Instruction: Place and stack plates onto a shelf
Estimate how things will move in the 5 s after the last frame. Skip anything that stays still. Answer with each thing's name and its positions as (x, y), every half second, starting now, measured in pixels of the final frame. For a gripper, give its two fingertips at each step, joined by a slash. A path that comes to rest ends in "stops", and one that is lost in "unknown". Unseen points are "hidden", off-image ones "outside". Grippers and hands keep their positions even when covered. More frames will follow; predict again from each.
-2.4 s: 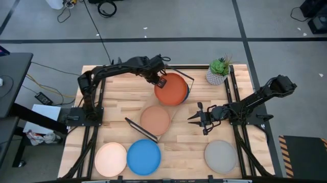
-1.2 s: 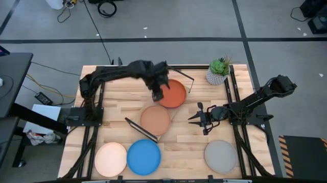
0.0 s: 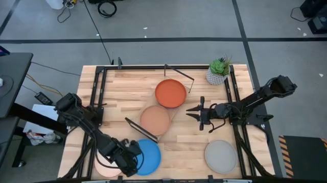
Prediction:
blue plate: (144, 157) (144, 157) (144, 157) (144, 157) (144, 156) (151, 161) (169, 148) (176, 113) (174, 104) (172, 94) (171, 93)
robot's left gripper: (135, 158)/(136, 162) (147, 171)/(148, 176) (149, 172)/(150, 177) (150, 172)/(151, 178) (147, 172)/(148, 174) (150, 179)/(150, 179) (168, 168)/(168, 168) (174, 122)/(174, 122) (167, 105)/(167, 106) stops
robot's right gripper: (186, 113)/(186, 110) (185, 110)/(185, 107) (185, 109)/(185, 106) (185, 110)/(185, 107) (184, 110)/(184, 107) (184, 110)/(184, 107) (185, 108)/(185, 105) (186, 112)/(186, 109) (187, 117)/(187, 115) (188, 124)/(188, 121) (199, 134)/(198, 130)

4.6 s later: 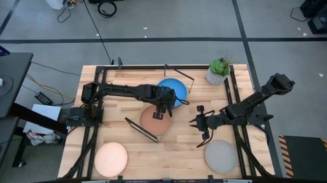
gray plate: (221, 157) (221, 157) (221, 157) (216, 153) (202, 140) (194, 132) (190, 127) (188, 123) (184, 113) (176, 97) (165, 97)
robot's left gripper: (168, 103)/(167, 108) (165, 101)/(164, 104) (159, 94)/(159, 97) (157, 100)/(157, 104) (165, 114)/(163, 118) (178, 119)/(174, 122) (180, 121)/(177, 123) (181, 125)/(179, 126) (180, 125)/(179, 126) (172, 103)/(172, 105) (166, 106)/(167, 107)
robot's right gripper: (190, 125)/(189, 122) (202, 136)/(201, 133) (212, 145)/(211, 139) (213, 140)/(213, 140) (201, 125)/(201, 124) (198, 119)/(198, 119) (194, 115)/(194, 115) (192, 111)/(192, 110) (190, 102)/(191, 100) (199, 82)/(200, 79) (199, 88)/(199, 84)

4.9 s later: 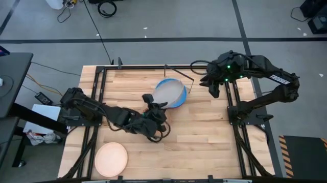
gray plate: (168, 95) (155, 105) (157, 112) (161, 112) (166, 112) (170, 111) (169, 116) (162, 119) (159, 122) (159, 122) (155, 120)
robot's left gripper: (168, 102)/(168, 104) (156, 111)/(156, 113) (155, 120)/(155, 122) (159, 120)/(159, 121) (165, 121)/(165, 122) (164, 114)/(163, 121) (155, 106)/(156, 114) (153, 101)/(155, 109) (154, 98)/(156, 106) stops
robot's right gripper: (199, 85)/(200, 82) (192, 102)/(191, 98) (183, 118)/(182, 114) (175, 120)/(173, 112) (172, 115)/(171, 111) (174, 113)/(174, 111) (175, 128)/(174, 126) (165, 129)/(164, 128) (163, 130)/(162, 129) (167, 131)/(165, 128) (167, 129)/(164, 125)

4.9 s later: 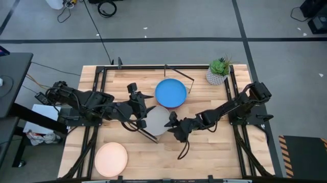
pale pink plate: (111, 160) (111, 160) (111, 160) (111, 160) (111, 160) (112, 155) (134, 163) (160, 157) (164, 145) (160, 134) (156, 123)
robot's left gripper: (154, 97)/(156, 105) (153, 117)/(152, 126) (137, 152)/(136, 159) (125, 156)/(129, 160) (123, 160)/(128, 162) (124, 161)/(126, 162) (135, 179)/(135, 179) (150, 178)/(150, 178) (171, 126)/(171, 126) (157, 125)/(157, 126) (155, 128)/(155, 129)
robot's right gripper: (167, 130)/(165, 126) (171, 126)/(169, 121) (185, 125)/(184, 120) (186, 118)/(186, 113) (183, 117)/(183, 111) (181, 116)/(181, 111) (181, 116)/(180, 111) (183, 114)/(182, 109) (188, 116)/(188, 110) stops

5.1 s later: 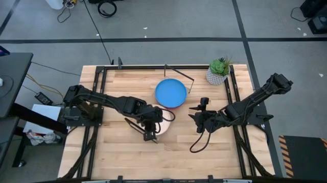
robot's left gripper: (155, 127)/(155, 130) (159, 118)/(159, 123) (150, 113)/(150, 116) (140, 108)/(140, 111) (135, 107)/(135, 110) (131, 103)/(132, 106) stops
robot's right gripper: (189, 114)/(189, 109) (190, 115)/(191, 109) (193, 115)/(193, 109) (195, 112)/(196, 107) (201, 102)/(201, 98) (203, 97)/(204, 93) (205, 95)/(205, 92) (206, 93)/(207, 90) stops

